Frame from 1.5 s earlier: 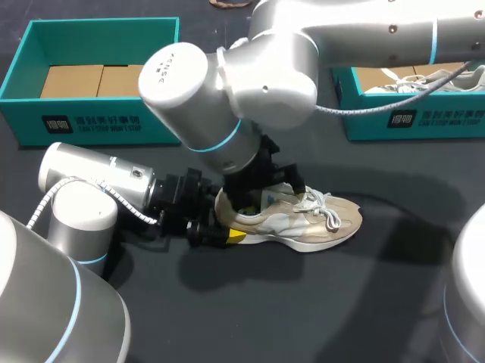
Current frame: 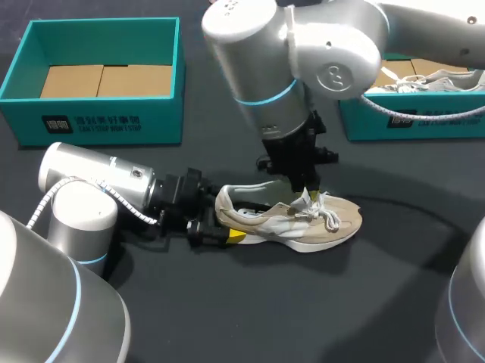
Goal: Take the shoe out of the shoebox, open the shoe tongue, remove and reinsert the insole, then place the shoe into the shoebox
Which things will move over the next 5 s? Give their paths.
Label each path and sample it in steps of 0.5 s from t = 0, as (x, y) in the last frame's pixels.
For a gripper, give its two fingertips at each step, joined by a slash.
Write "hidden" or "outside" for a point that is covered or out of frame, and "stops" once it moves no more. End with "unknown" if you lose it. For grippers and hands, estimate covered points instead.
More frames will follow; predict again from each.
robot's right gripper: (307, 200)/(309, 200) (334, 205)/(339, 205) (328, 208)/(356, 213) (326, 202)/(359, 207) (279, 156)/(295, 154) (239, 183)/(239, 182) (243, 187)/(243, 187) (246, 192)/(246, 192) (253, 203)/(253, 203) (259, 205)/(259, 205) (267, 215)/(267, 215)

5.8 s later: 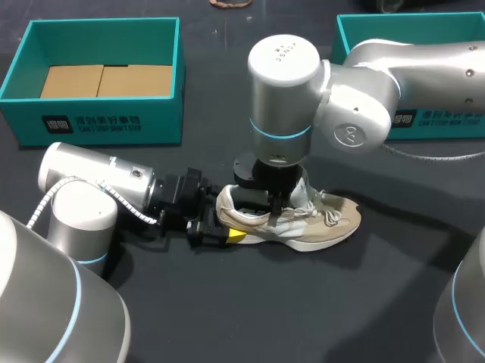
black and blue insole: (286, 218) (287, 220) (288, 220) (289, 219) (290, 210) (268, 204) (258, 200) (256, 199) (256, 198) (251, 197) (241, 194)
robot's right gripper: (278, 224)/(280, 207) (278, 225)/(278, 223) (278, 227)/(278, 226) (283, 218)/(283, 217) (287, 203)/(287, 202) (260, 196)/(259, 194) (254, 201)/(249, 190) (259, 200)/(252, 185) (252, 205)/(245, 193) (244, 203)/(243, 202) (230, 197)/(229, 196)

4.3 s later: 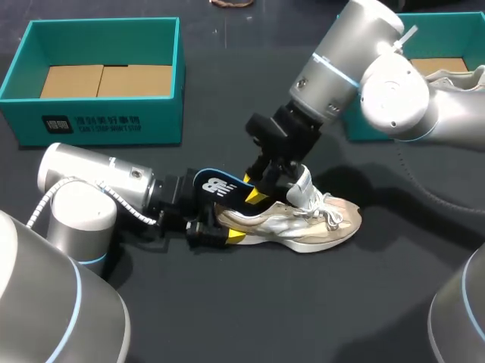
black and blue insole: (255, 198) (245, 195) (234, 192) (219, 160) (228, 148) (250, 124) (267, 130) (285, 136) (300, 145) (305, 167) (305, 191)
robot's right gripper: (249, 205)/(244, 197) (232, 199)/(232, 198) (227, 195)/(226, 193) (214, 164)/(212, 162) (215, 147)/(214, 145) (240, 126)/(238, 123) (268, 112)/(266, 110) (282, 124)/(281, 123) (295, 136)/(295, 135) (298, 166)/(298, 164) (300, 184)/(299, 182)

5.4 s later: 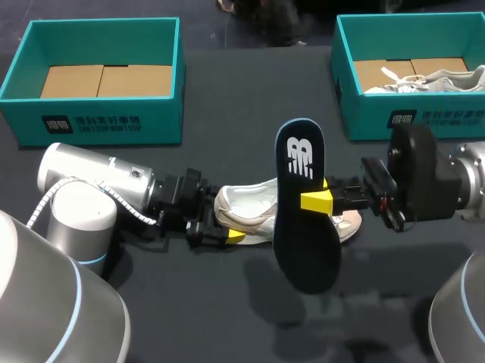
beige and white sneaker: (287, 217) (286, 216) (286, 216) (286, 216) (286, 216) (286, 216) (286, 216) (286, 216) (286, 216) (283, 211) (278, 202)
robot's left gripper: (247, 206)/(244, 236) (241, 205)/(239, 237) (226, 201)/(222, 233) (222, 195)/(217, 228) (219, 191)/(216, 224) (237, 172)/(228, 207) (255, 165)/(249, 198) (269, 167)/(265, 198) (273, 183)/(271, 205) (271, 198)/(271, 199) (270, 187)/(269, 188)

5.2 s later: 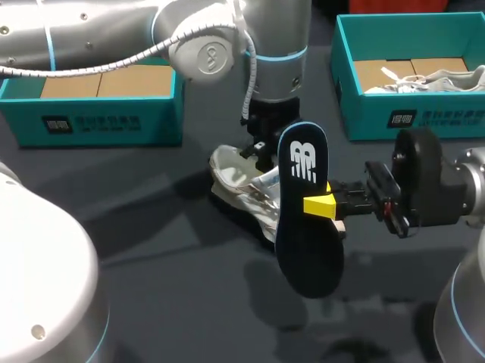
beige and white sneaker: (277, 199) (271, 202) (266, 204) (262, 207) (263, 207) stops
black and blue insole: (308, 212) (308, 212) (308, 212) (308, 212) (308, 212) (308, 212) (311, 205) (316, 194) (321, 183) (330, 152) (340, 116)
robot's left gripper: (269, 180)/(268, 181) (270, 179)/(269, 179) (269, 184)/(267, 184) (273, 190)/(271, 190) (296, 190)/(279, 188) (317, 146)/(274, 152) (311, 139)/(270, 149) (308, 129)/(273, 144) (302, 96)/(281, 123) (292, 89)/(282, 118) (285, 79)/(279, 112)
robot's right gripper: (302, 206)/(302, 204) (302, 206)/(302, 204) (302, 206)/(302, 204) (302, 206)/(302, 204) (302, 206)/(302, 204) (302, 206)/(302, 204) (302, 206)/(302, 204) (302, 206)/(302, 204) (313, 187)/(312, 186) (314, 142)/(314, 141) (340, 96)/(339, 97)

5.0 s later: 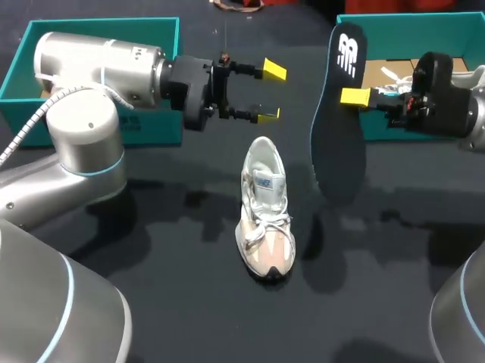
black and blue insole: (340, 116) (339, 115) (343, 108) (326, 115) (316, 116) (312, 112) (310, 110) (286, 117) (275, 110) (273, 100) (276, 90)
robot's left gripper: (285, 79)/(279, 112) (286, 82)/(279, 116) (291, 88)/(283, 122) (305, 96)/(296, 127) (313, 108)/(308, 124) (312, 111)/(310, 117) (310, 111)/(309, 113) (287, 117)/(286, 119) (266, 116)/(266, 119) (275, 105)/(275, 108) (272, 98)/(271, 100)
robot's right gripper: (340, 96)/(339, 97) (339, 96)/(338, 97) (343, 86)/(342, 87) (323, 95)/(323, 96) (313, 97)/(313, 98) (308, 95)/(308, 97) (316, 88)/(313, 99) (351, 89)/(341, 117) stops

